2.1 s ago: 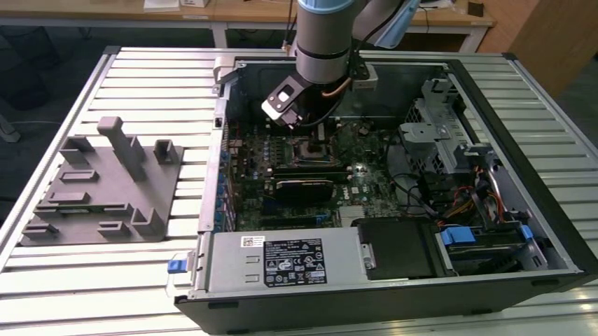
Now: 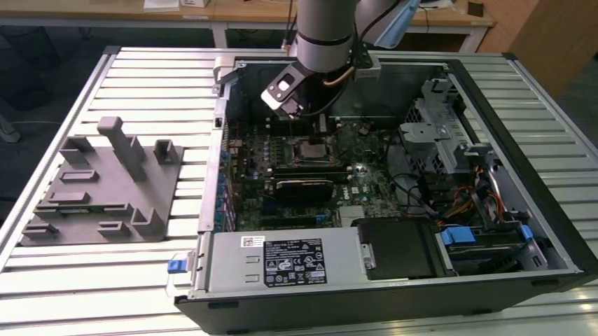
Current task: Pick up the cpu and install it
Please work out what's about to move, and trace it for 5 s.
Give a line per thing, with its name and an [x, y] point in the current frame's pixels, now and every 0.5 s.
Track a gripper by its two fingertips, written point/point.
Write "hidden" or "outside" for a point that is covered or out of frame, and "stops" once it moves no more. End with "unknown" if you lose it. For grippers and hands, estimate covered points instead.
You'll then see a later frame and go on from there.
gripper: [315, 142]/[315, 142] [316, 136]/[316, 135] [317, 130]/[317, 129] [317, 129]/[317, 129] [318, 129]/[317, 129] [318, 129]/[318, 129] [318, 127]/[318, 126] [318, 125]/[318, 125] [318, 125]/[318, 125] [320, 125]/[320, 125] [323, 125]/[323, 124]

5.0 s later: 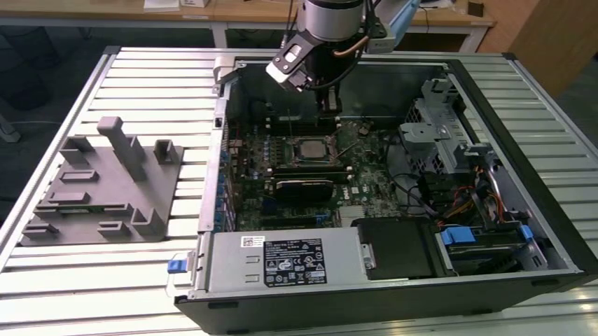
gripper: [323, 125]/[323, 124] [329, 125]/[329, 124] [334, 125]/[334, 124] [338, 125]/[338, 124] [341, 125]/[341, 124] [345, 125]/[345, 124] [349, 125]/[349, 124] [353, 125]/[353, 124] [358, 125]/[358, 124] [362, 125]/[362, 124] [366, 125]/[366, 125]

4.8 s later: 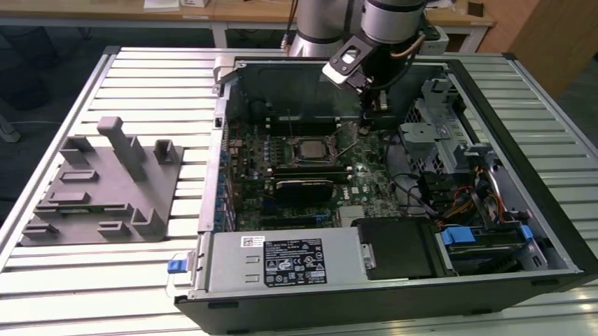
metal CPU socket load plate: [347, 142] [347, 142] [347, 142] [347, 142] [347, 142] [346, 141] [340, 140] [332, 137] [322, 141] [316, 145] [313, 149]
gripper: [364, 125]/[364, 125] [368, 126]/[367, 126] [367, 130]/[367, 129] [366, 133]/[366, 132] [366, 133]/[366, 133] [364, 134]/[364, 133] [355, 134]/[355, 133] [346, 133]/[346, 133] [337, 133]/[337, 133] stops

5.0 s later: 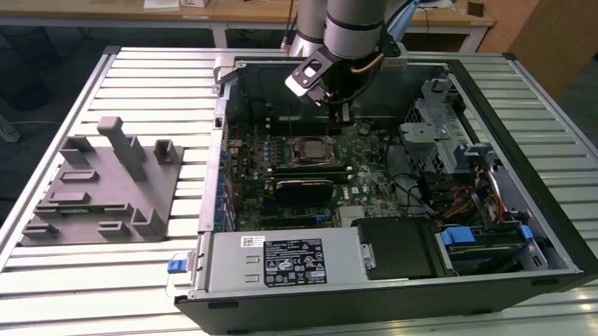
gripper: [332, 133]/[332, 133] [332, 133]/[332, 133] [330, 135]/[330, 135] [325, 137]/[325, 136] [321, 138]/[321, 138] stops

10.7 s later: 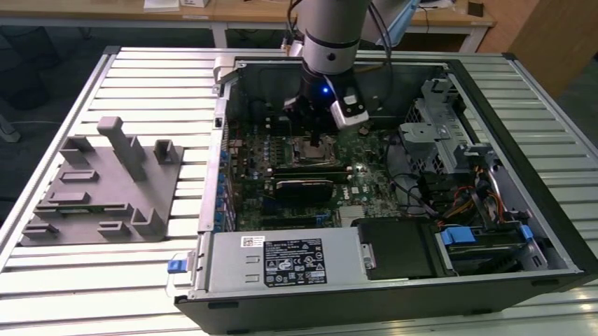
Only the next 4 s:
gripper: [314, 143]/[313, 143] [314, 144]/[313, 144] [313, 144]/[313, 144] [314, 144]/[314, 144] [312, 145]/[312, 145] [308, 147]/[308, 147] [305, 148]/[305, 148] [302, 148]/[302, 148] [299, 149]/[299, 149]

